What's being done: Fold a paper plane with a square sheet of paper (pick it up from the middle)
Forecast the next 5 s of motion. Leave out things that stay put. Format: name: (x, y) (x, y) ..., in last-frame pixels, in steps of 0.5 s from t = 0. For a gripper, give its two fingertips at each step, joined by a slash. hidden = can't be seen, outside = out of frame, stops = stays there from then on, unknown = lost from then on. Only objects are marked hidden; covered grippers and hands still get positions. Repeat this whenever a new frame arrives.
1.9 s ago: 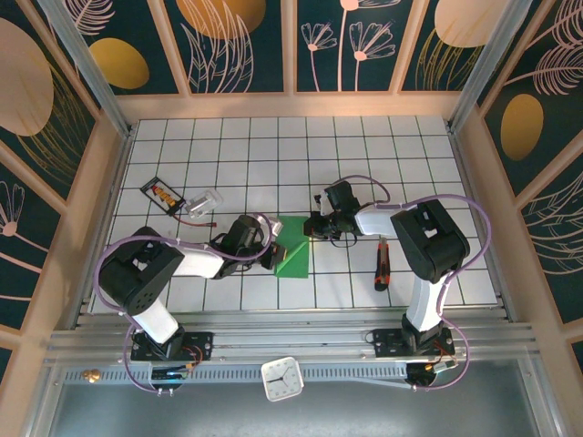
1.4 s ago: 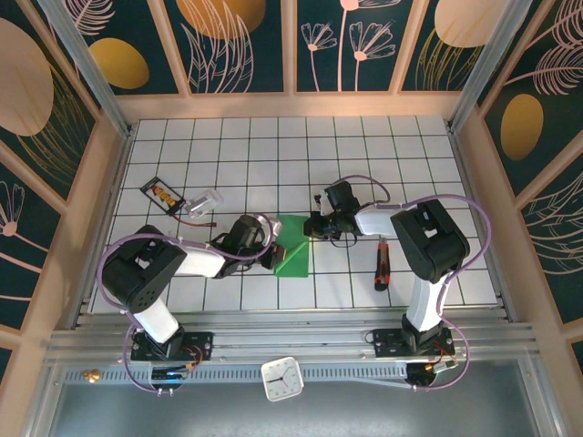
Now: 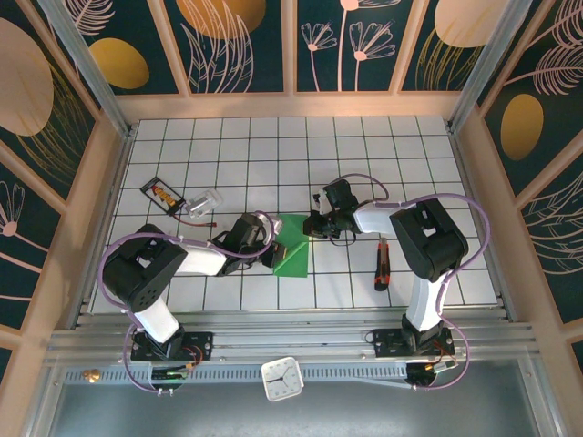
robot's right gripper: (304, 232)/(304, 232) (304, 232)/(305, 233) (304, 230)/(305, 230) (297, 224)/(300, 225) (292, 253)/(293, 253) (276, 261)/(276, 261) (274, 260)/(275, 260) (278, 263)/(278, 263) stops

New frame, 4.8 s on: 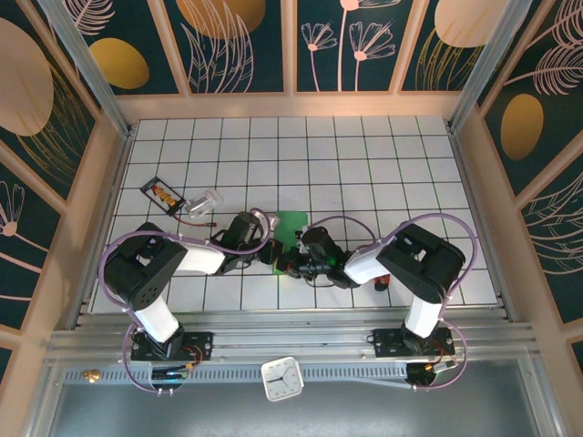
robot's right gripper: (276, 266)/(276, 266) (276, 267)/(277, 267) (276, 269)/(276, 269) (276, 269)/(276, 269) (270, 275)/(271, 275) (291, 240)/(292, 240) (294, 244)/(294, 244) (301, 243)/(302, 243) (289, 242)/(289, 242) (298, 245)/(298, 245) (299, 238)/(299, 238)

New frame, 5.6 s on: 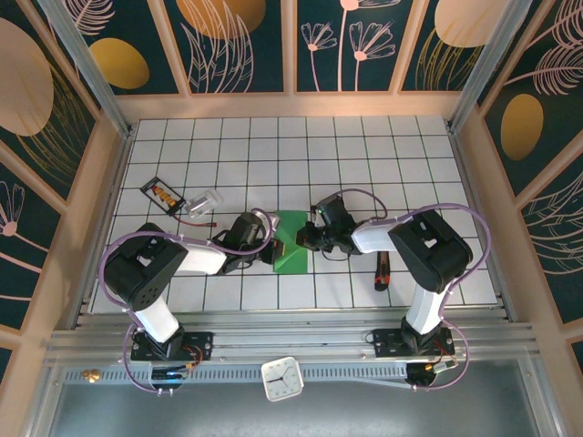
robot's left gripper: (281, 247)/(282, 247) (274, 247)/(282, 249) (281, 246)/(282, 246) (292, 247)/(292, 247) (294, 248)/(294, 248) (296, 253)/(296, 253) (295, 254)/(295, 254) (292, 257)/(292, 257) (285, 263)/(285, 263) (279, 270)/(279, 270) (273, 276)/(273, 276)

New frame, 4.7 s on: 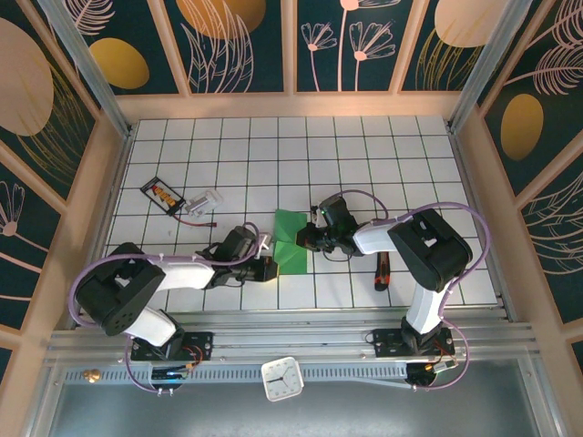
robot's left gripper: (277, 272)/(277, 272) (278, 269)/(279, 269) (283, 265)/(283, 265) (283, 266)/(284, 266) (284, 266)/(284, 266) (284, 266)/(284, 266) (284, 266)/(285, 266) (284, 266)/(285, 266) (285, 265)/(285, 265) (285, 258)/(292, 259) (290, 242)/(290, 242)
robot's right gripper: (297, 242)/(298, 242) (297, 242)/(298, 242) (297, 241)/(297, 241) (297, 240)/(297, 240) (299, 235)/(300, 235) (286, 249)/(286, 249) (288, 255)/(289, 255) (296, 249)/(296, 249) (302, 242)/(302, 242) (318, 228)/(318, 228) (298, 254)/(309, 257)

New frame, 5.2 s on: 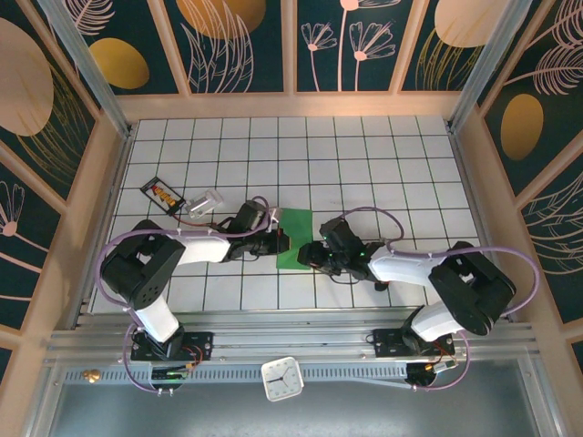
green folded paper: (294, 239) (294, 239) (295, 239) (295, 239) (295, 239) (296, 239) (296, 239) (296, 239) (298, 237) (305, 225) (313, 214)
robot's left gripper: (288, 245)/(289, 245) (287, 249)/(287, 249) (287, 249)/(287, 249) (287, 249)/(288, 249) (287, 250)/(288, 250) (287, 250)/(288, 250) (287, 250)/(288, 250) (287, 250)/(288, 250) (287, 250)/(288, 250) (291, 232)/(301, 230) (264, 216)/(275, 211)
robot's right gripper: (300, 258)/(311, 262) (300, 258)/(312, 262) (301, 259)/(312, 264) (298, 257)/(308, 260) (302, 256)/(312, 259) (299, 256)/(309, 259) (299, 256)/(308, 259) (301, 259)/(309, 264) (304, 263)/(307, 265) (325, 240)/(325, 240) (314, 237)/(314, 237)

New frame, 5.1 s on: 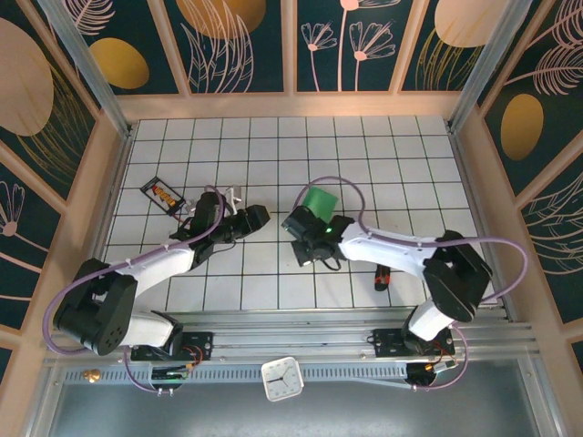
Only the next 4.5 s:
green folded paper: (314, 211) (285, 232) (285, 232) (286, 233) (286, 233) (288, 233) (290, 234) (291, 234) (295, 238) (297, 240)
robot's left gripper: (259, 219)/(269, 214) (258, 227)/(267, 221) (269, 223)/(270, 223) (282, 211)/(282, 211) (282, 215)/(282, 215) (282, 221)/(282, 221) (283, 221)/(283, 221) (285, 221)/(285, 221) (293, 224)/(293, 224) (294, 225)/(294, 225)
robot's right gripper: (308, 249)/(308, 248) (290, 263)/(291, 263) (294, 264)/(294, 264) (291, 264)/(291, 264) (289, 264)/(291, 263) (287, 261)/(290, 259) (290, 262)/(295, 260) (291, 260)/(296, 257) (292, 258)/(294, 257) (295, 257)/(297, 256)

